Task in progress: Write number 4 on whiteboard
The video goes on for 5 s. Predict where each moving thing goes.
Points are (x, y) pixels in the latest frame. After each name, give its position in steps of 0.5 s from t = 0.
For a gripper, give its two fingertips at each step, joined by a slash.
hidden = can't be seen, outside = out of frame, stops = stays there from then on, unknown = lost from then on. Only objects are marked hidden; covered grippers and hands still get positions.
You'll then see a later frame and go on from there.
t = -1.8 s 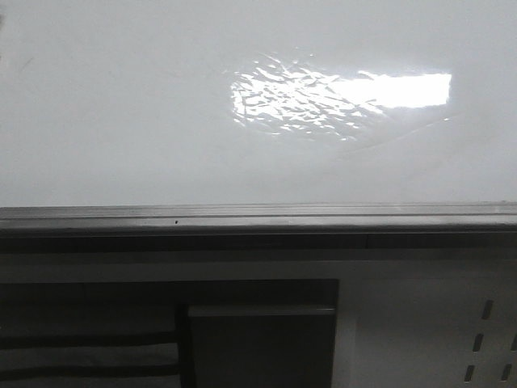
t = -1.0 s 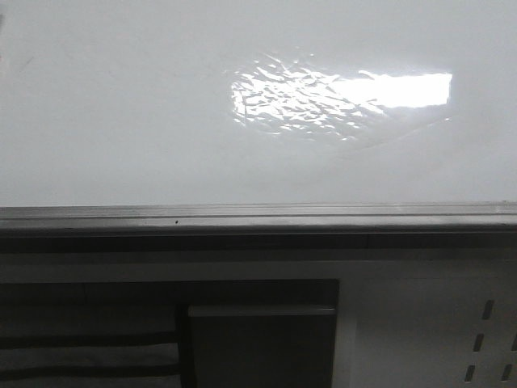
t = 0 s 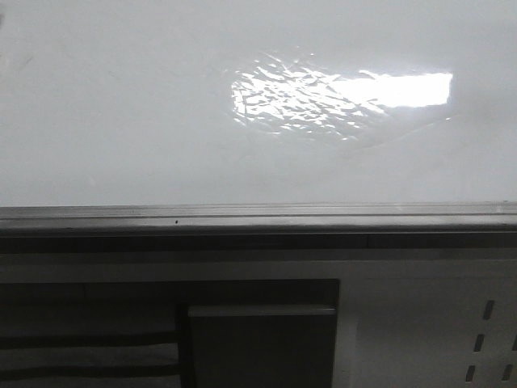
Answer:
whiteboard marker wrapped in tape: hidden hidden hidden hidden hidden hidden hidden (39, 18) (168, 11) (219, 16) (222, 16)
robot's left gripper: outside outside outside outside outside outside outside (30, 20)/(37, 24) (201, 0)/(204, 5) (235, 7)/(236, 14) (236, 6)/(237, 13)

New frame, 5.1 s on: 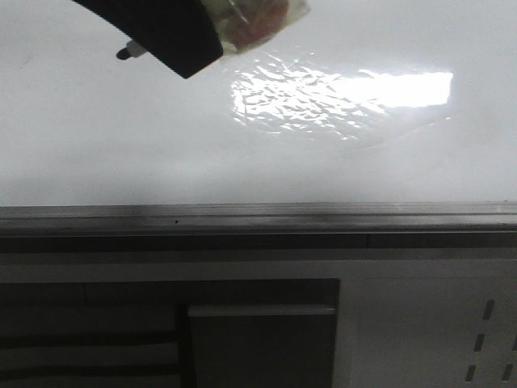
whiteboard marker wrapped in tape: (222, 16) (309, 8) (362, 3) hidden (335, 78) (390, 65) (379, 35) (378, 40) (386, 43) stops
robot's left gripper: (236, 6)/(237, 13) outside outside outside outside outside outside outside outside/(316, 24) (358, 37)/(379, 63) (366, 45)/(372, 53)
robot's right gripper: outside outside outside outside (377, 28)/(388, 30) (452, 36)/(462, 38) (403, 43)/(412, 45) (440, 7)/(441, 4) (457, 3)/outside (457, 4)/outside (454, 1)/outside

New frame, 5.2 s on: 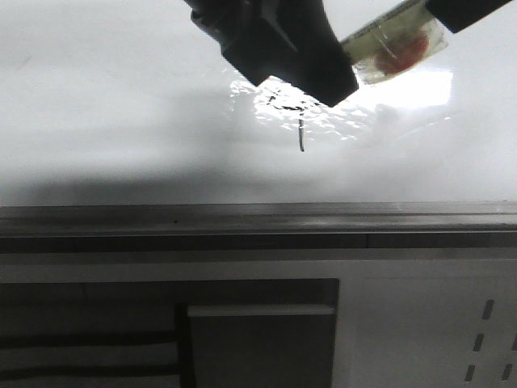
whiteboard marker wrapped in tape: (388, 41) (236, 6) hidden hidden hidden hidden hidden hidden hidden hidden hidden
robot's left gripper: (366, 46)/(371, 53) (246, 2)/(251, 5) outside outside outside outside outside outside stops
robot's right gripper: (456, 3)/outside outside outside outside outside outside outside outside outside stops

